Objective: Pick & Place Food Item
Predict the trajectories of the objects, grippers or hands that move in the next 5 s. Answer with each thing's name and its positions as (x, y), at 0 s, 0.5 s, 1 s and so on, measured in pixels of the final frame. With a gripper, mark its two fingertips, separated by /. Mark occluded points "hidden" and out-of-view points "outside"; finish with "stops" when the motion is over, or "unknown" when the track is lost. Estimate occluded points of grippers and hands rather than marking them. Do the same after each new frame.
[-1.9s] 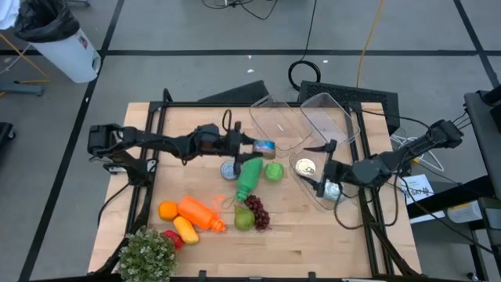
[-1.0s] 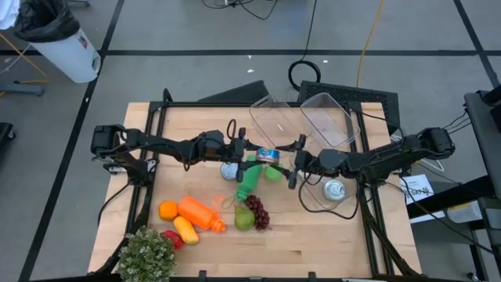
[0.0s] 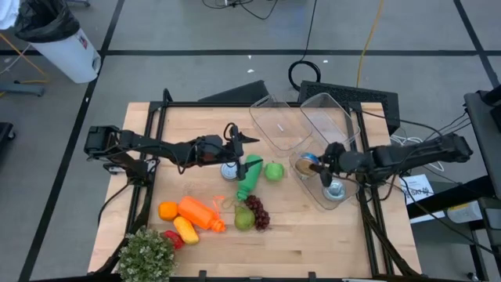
robot's right gripper: (310, 166)/(314, 161) (307, 171)/(311, 166) (303, 174)/(309, 163) (303, 162)/(309, 149) (304, 157)/(311, 143) (307, 165)/(313, 152) (308, 167)/(314, 154) (319, 173)/(328, 162) (321, 171)/(325, 165) (309, 172)/(309, 163) (304, 176)/(304, 166)

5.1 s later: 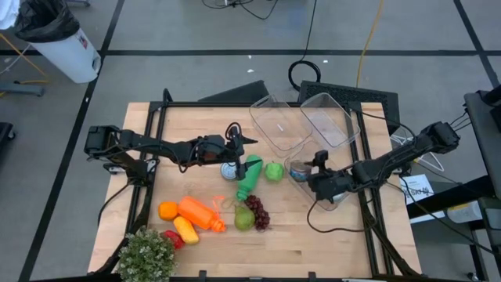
silver-topped blue can: (229, 170) (229, 170) (229, 170) (229, 170) (229, 170) (229, 170) (229, 170) (230, 170) (231, 170) (230, 162) (229, 156)
robot's left gripper: (258, 141)/(261, 159) (258, 141)/(262, 159) (257, 142)/(261, 160) (257, 141)/(261, 159) (257, 142)/(261, 159) (257, 142)/(261, 159) (253, 145)/(257, 163) (223, 156)/(231, 169) (226, 163)/(231, 178) (226, 160)/(231, 175) (219, 143)/(229, 156)
robot's right gripper: (304, 178)/(304, 163) (302, 184)/(301, 166) (299, 182)/(300, 164) (292, 189)/(294, 170) (287, 180)/(291, 162) (289, 173)/(294, 155) (287, 174)/(292, 156) (289, 169)/(295, 149) stops

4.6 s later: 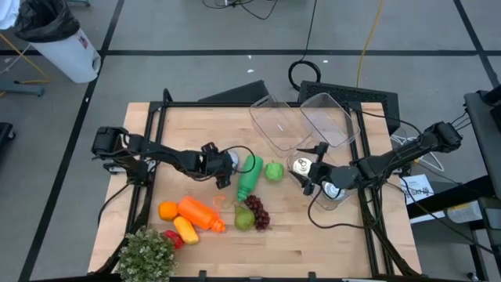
silver-topped blue can: (229, 160) (229, 155) (229, 150) (226, 148) (219, 146) (222, 151) (221, 155) (215, 150) (227, 158) (237, 163) (238, 163)
robot's left gripper: (222, 153)/(229, 168) (219, 139)/(229, 151) (207, 139)/(220, 147) (197, 141)/(211, 147) (192, 146)/(206, 152) (196, 149)/(209, 156) (198, 155)/(210, 161) (184, 150)/(199, 155) (214, 155)/(224, 163) (223, 155)/(232, 162) (224, 154)/(235, 161)

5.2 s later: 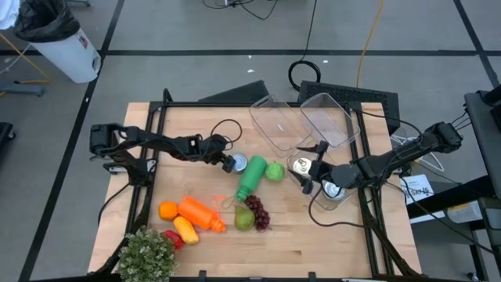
silver-topped blue can: (238, 163) (237, 164) (235, 164) (234, 165) (234, 165) (234, 165) (235, 154) (236, 146) (237, 146) (241, 146) (244, 161)
robot's left gripper: (225, 156)/(235, 162) (223, 157)/(223, 157) (226, 154)/(226, 154) (235, 157)/(235, 157) (234, 165)/(237, 173) (231, 177)/(231, 189) (231, 158)/(232, 169) (234, 153)/(234, 165) (235, 154)/(235, 164) (235, 162)/(234, 171) (238, 176)/(237, 184)

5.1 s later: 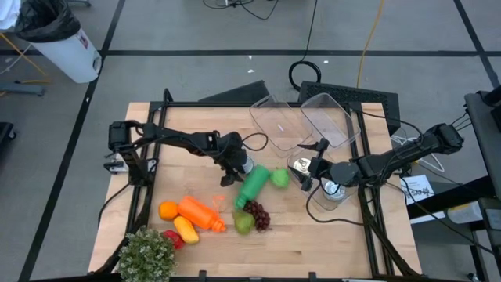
silver-topped blue can: (245, 164) (242, 160) (233, 157) (228, 149) (226, 147) (227, 149) (231, 151) stops
robot's left gripper: (237, 179)/(236, 187) (237, 170)/(237, 179) (221, 141)/(226, 150) (215, 139)/(220, 146) (205, 140)/(213, 145) (206, 139)/(214, 144) (214, 141)/(221, 146) (215, 142)/(222, 147) (217, 142)/(224, 147) (213, 143)/(221, 148) (218, 142)/(225, 148)

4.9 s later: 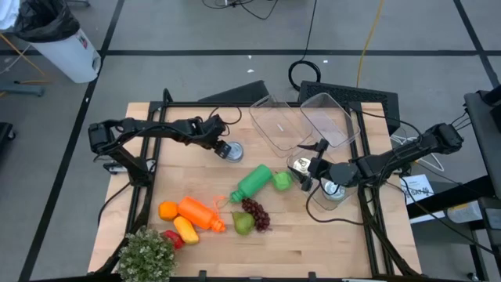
silver-topped blue can: (234, 152) (235, 152) (235, 150) (234, 148) (229, 143) (222, 139) (222, 118) (222, 114) (222, 114) (237, 134) (230, 155)
robot's left gripper: (217, 142)/(224, 147) (220, 143)/(227, 148) (215, 143)/(222, 148) (215, 146)/(221, 150) (216, 146)/(217, 147) (209, 148)/(209, 148) (209, 147)/(209, 147) (212, 127)/(218, 130) (213, 120)/(226, 126) (227, 145)/(234, 153) (228, 153)/(234, 162)
robot's right gripper: (288, 165)/(296, 146) (288, 165)/(296, 146) (288, 165)/(296, 146) (288, 165)/(296, 146) (288, 165)/(296, 146) (288, 165)/(296, 146) (288, 165)/(296, 146) (287, 162)/(295, 144) (280, 164)/(286, 145) (280, 164)/(286, 144) (271, 170)/(274, 150)

